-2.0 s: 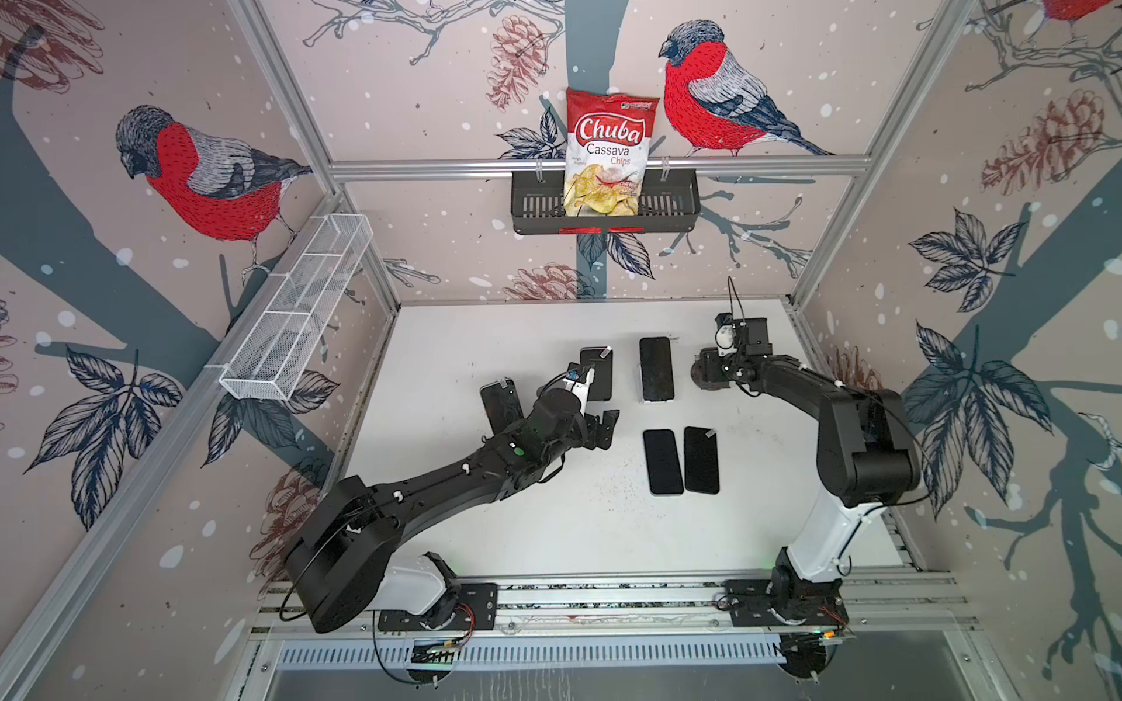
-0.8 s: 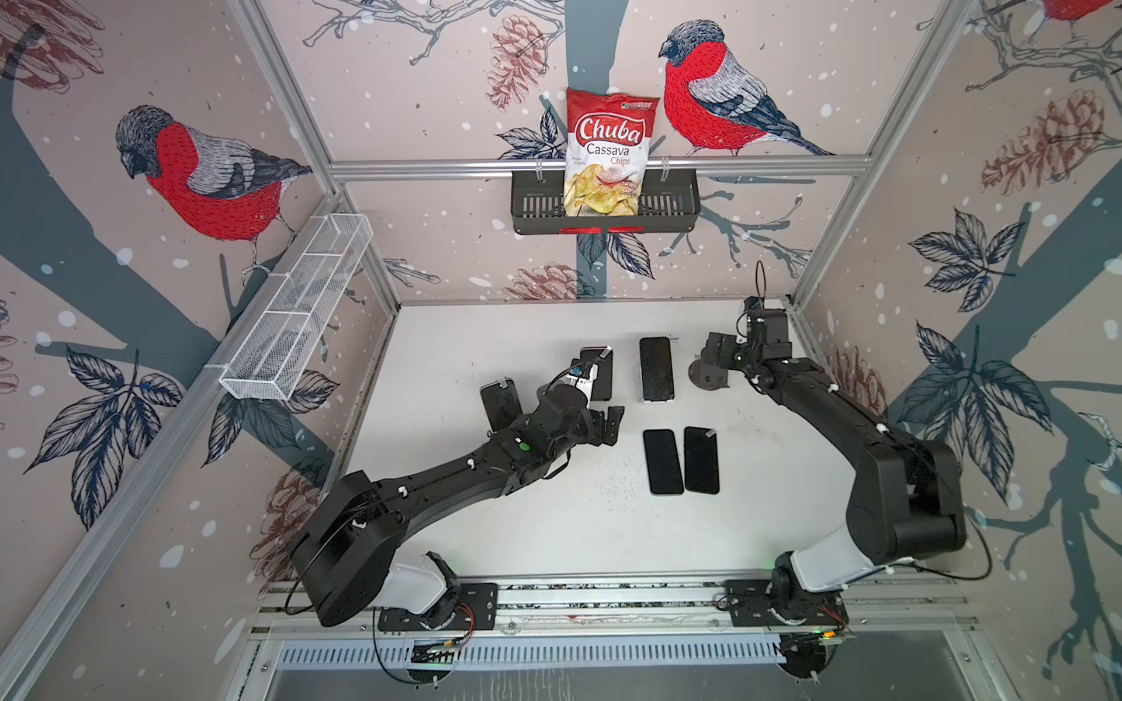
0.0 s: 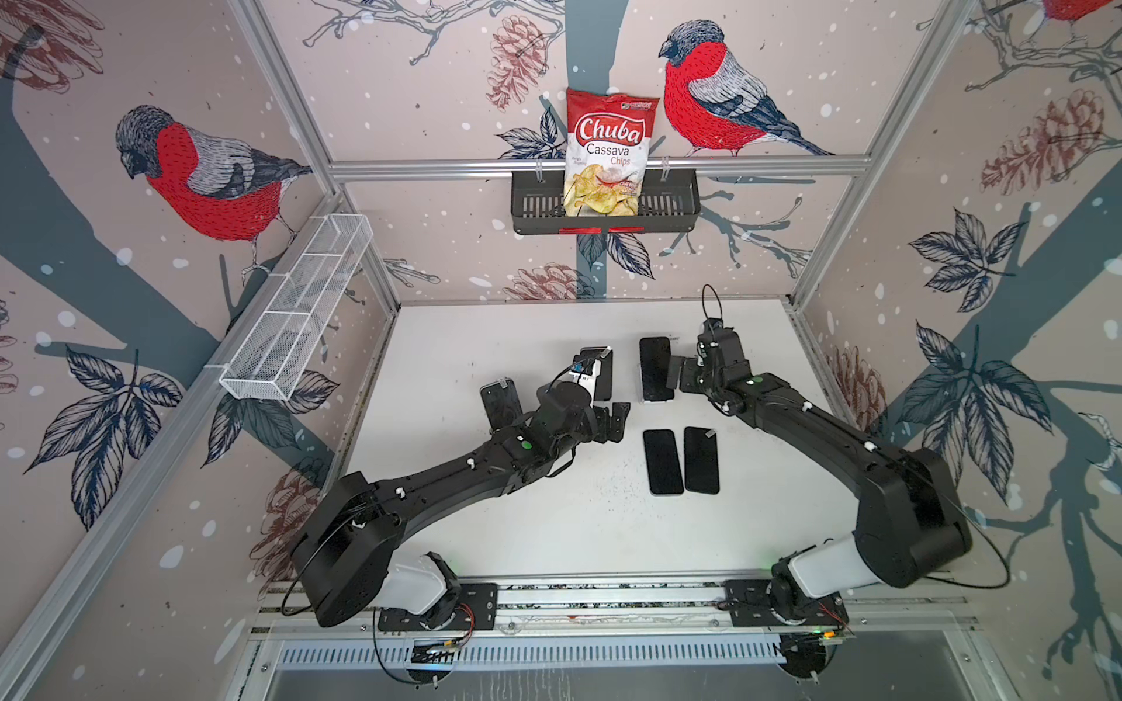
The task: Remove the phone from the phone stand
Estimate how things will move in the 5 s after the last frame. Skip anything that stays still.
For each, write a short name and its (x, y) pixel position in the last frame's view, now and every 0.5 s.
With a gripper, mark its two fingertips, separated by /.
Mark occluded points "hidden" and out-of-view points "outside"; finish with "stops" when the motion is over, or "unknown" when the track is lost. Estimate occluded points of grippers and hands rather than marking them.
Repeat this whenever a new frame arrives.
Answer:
black phone: (656, 368) (656, 368) (656, 368) (657, 368) (658, 366) (659, 363) (658, 359) (648, 379) (632, 422) (625, 455) (624, 469)
robot's left gripper: (588, 396)/(629, 406) (584, 399)/(625, 410) (575, 401)/(617, 412) (573, 401)/(614, 412) (573, 402)/(614, 413) (571, 404)/(613, 415) (570, 404)/(611, 415) (563, 404)/(605, 415) (552, 412)/(594, 419) (542, 419)/(585, 424) (544, 421)/(586, 427)
robot's right gripper: (670, 367)/(712, 371) (645, 369)/(686, 369) (640, 375)/(679, 373) (641, 376)/(674, 374) (643, 375)/(673, 373) (645, 371)/(674, 369) (642, 368)/(672, 366) (632, 387)/(663, 383) (611, 434)/(643, 428) (611, 468)/(643, 464) (609, 478)/(641, 474)

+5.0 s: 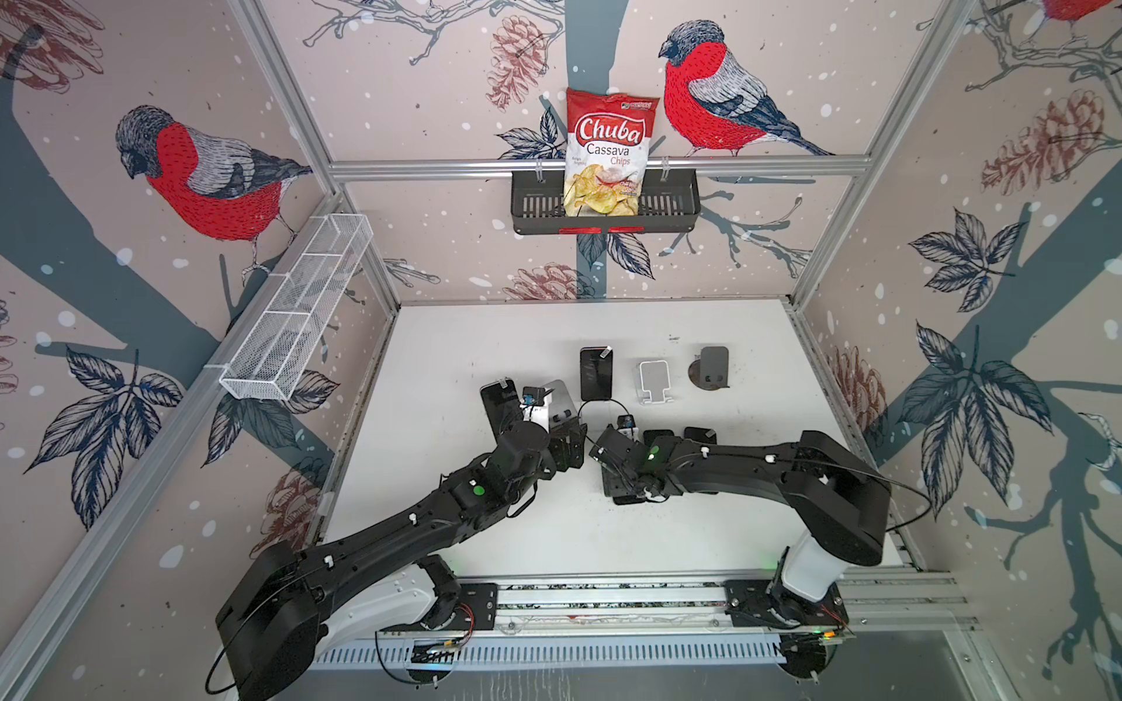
robot's left gripper: (544, 421)/(586, 427) (543, 421)/(585, 427) (543, 422)/(585, 428) (543, 422)/(585, 428) (543, 423)/(585, 429) (542, 415)/(585, 419) (541, 407)/(584, 409) (544, 394)/(589, 394) (563, 384)/(607, 388) (577, 377)/(619, 385) (576, 371)/(618, 378)
robot's right gripper: (609, 478)/(641, 474) (606, 479)/(638, 475) (606, 478)/(638, 474) (605, 478)/(639, 474) (606, 476)/(641, 471) (608, 452)/(646, 445) (637, 414)/(679, 413) (666, 383)/(711, 387) (682, 372)/(727, 379) (687, 377)/(730, 385) (692, 379)/(734, 387)

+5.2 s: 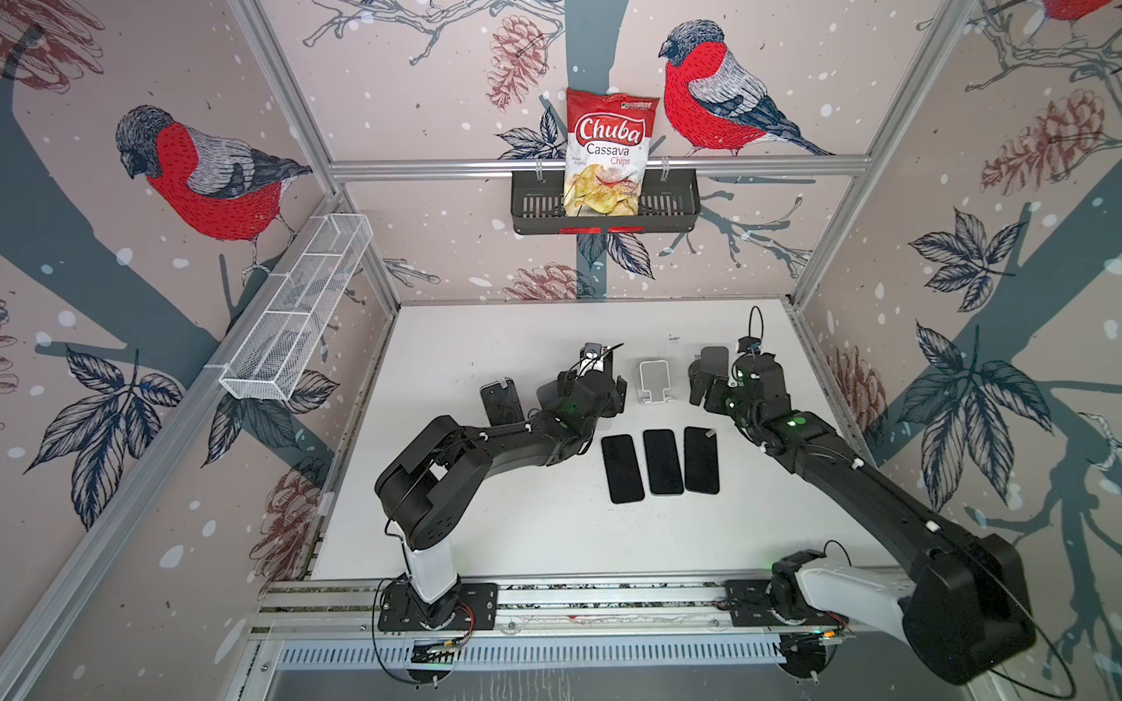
black phone: (596, 373) (596, 373) (596, 373) (596, 373) (596, 373) (597, 372) (594, 393) (591, 418) (587, 448) (586, 469) (587, 479)
robot's left gripper: (578, 371)/(619, 377) (578, 367)/(618, 371) (580, 365)/(613, 368) (582, 365)/(613, 368) (581, 363)/(612, 367) (584, 357)/(615, 362) (591, 372)/(624, 380) (575, 402)/(607, 408) (572, 435)/(605, 438) (574, 459)/(606, 462) (576, 469)/(608, 471)
robot's right gripper: (693, 378)/(735, 387) (693, 379)/(734, 388) (692, 381)/(734, 390) (691, 381)/(732, 390) (691, 381)/(732, 390) (691, 382)/(732, 390) (690, 382)/(730, 391) (688, 381)/(728, 389) (683, 380)/(723, 388) (675, 375)/(714, 381) (661, 374)/(702, 377)

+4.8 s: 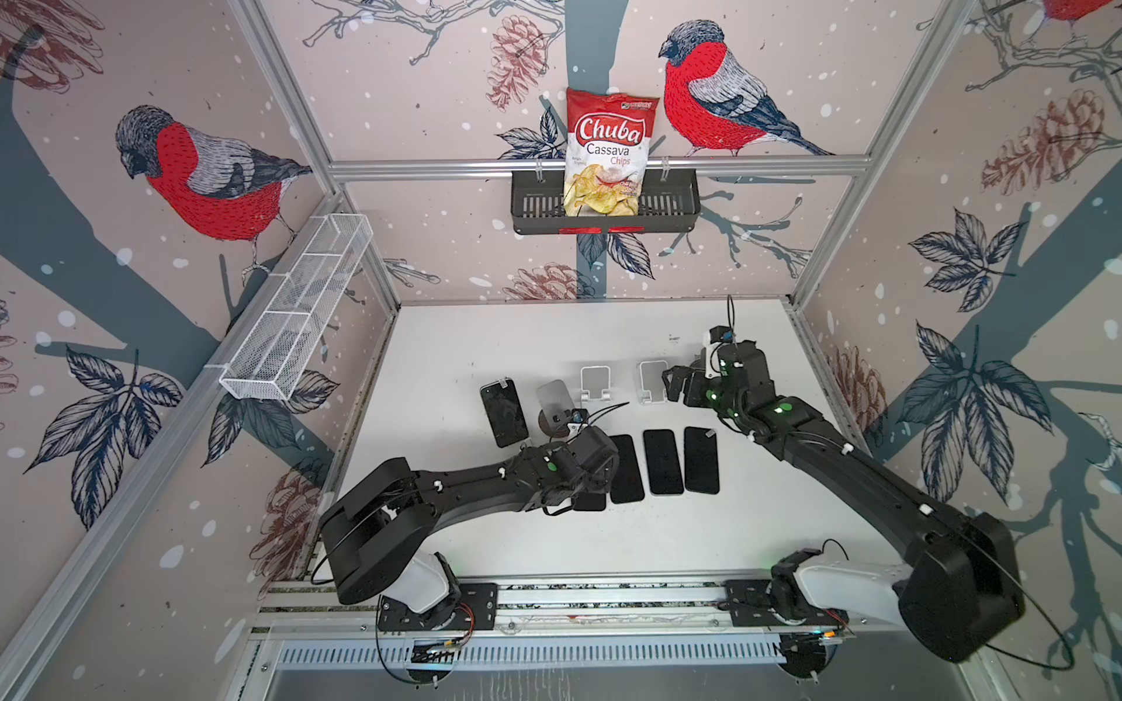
robot's left gripper: (575, 466)/(607, 468) (575, 475)/(607, 477) (573, 473)/(603, 473) (574, 463)/(604, 461) (574, 463)/(603, 461) (571, 466)/(601, 462) (568, 467)/(601, 463) (565, 468)/(599, 464) (565, 466)/(602, 462) (559, 453)/(603, 451) (551, 445)/(595, 441)

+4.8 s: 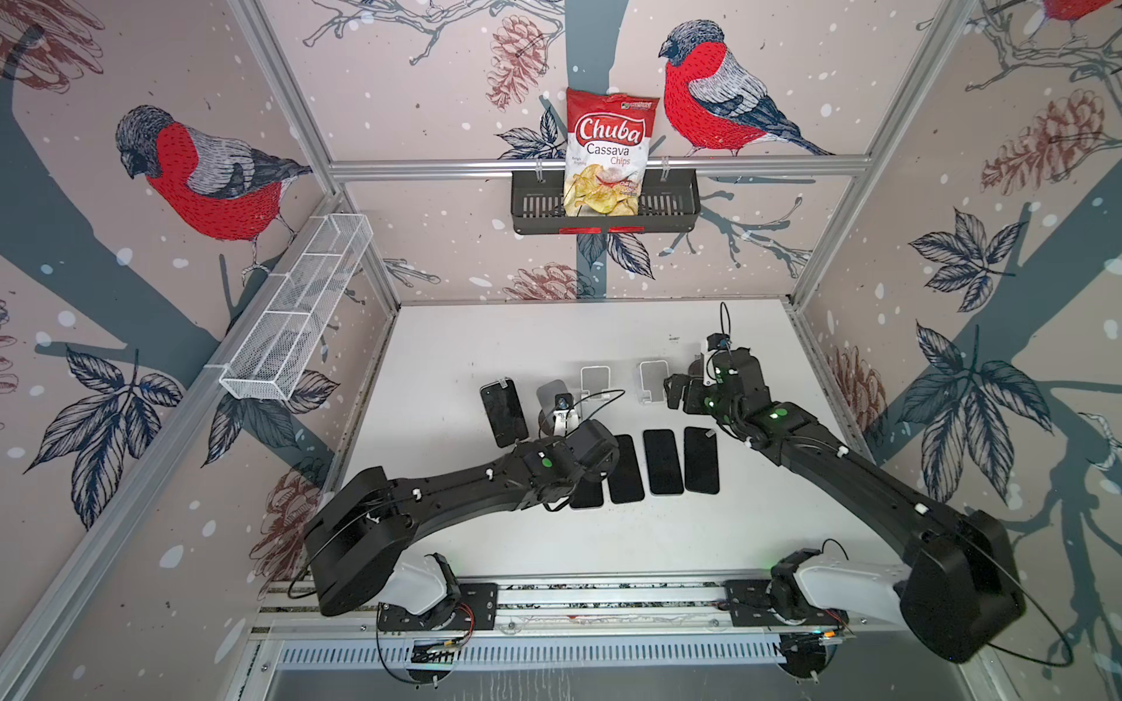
robot's left gripper: (557, 446)/(601, 443) (544, 441)/(587, 436) (522, 432)/(566, 426) (498, 424)/(545, 415) (477, 422)/(522, 407) (478, 414)/(523, 400) (483, 419)/(527, 406) (482, 418)/(525, 405) stops
robot's right gripper: (665, 382)/(706, 385) (653, 380)/(694, 381) (631, 375)/(672, 374) (613, 368)/(654, 366) (602, 367)/(642, 362) (604, 374)/(643, 366) (615, 378)/(655, 371) stops

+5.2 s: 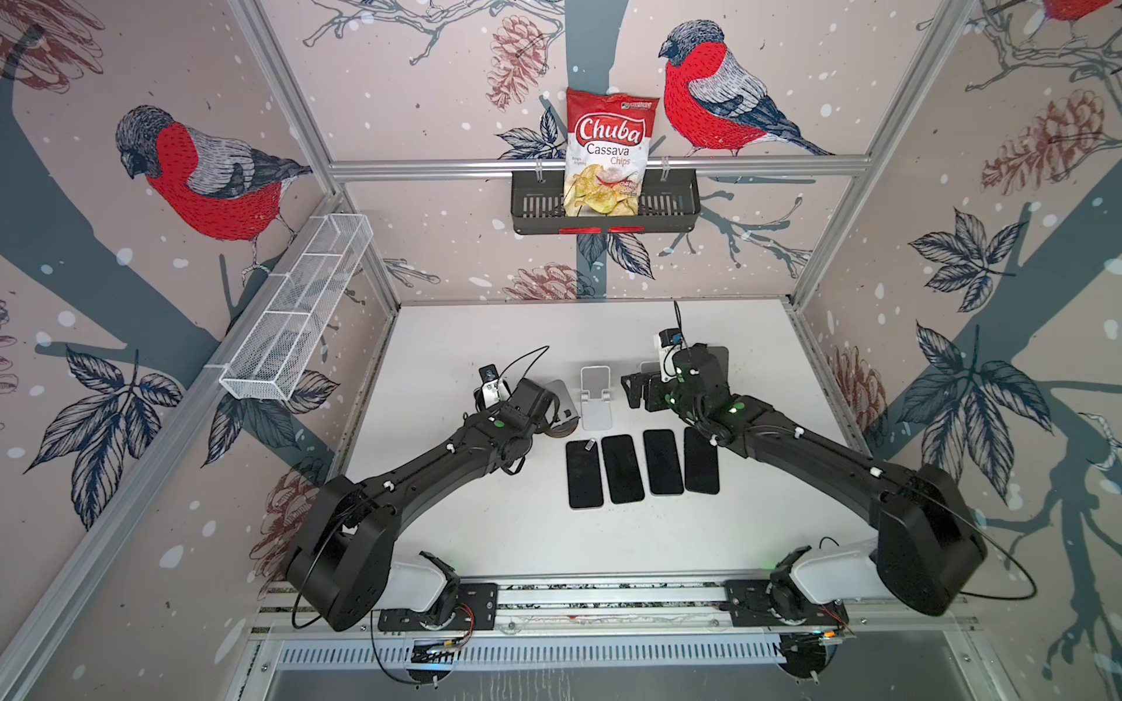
black phone: hidden hidden hidden hidden hidden (547, 461) (547, 473) (545, 486) stops
robot's left gripper: (483, 419)/(516, 407) (483, 418)/(515, 406) (482, 416)/(514, 404) (491, 416)/(525, 408) (512, 424)/(547, 423) (524, 448)/(559, 449) (532, 468)/(567, 470) (528, 480)/(562, 481) (531, 489)/(564, 490) (539, 484)/(571, 485) (539, 482)/(572, 483)

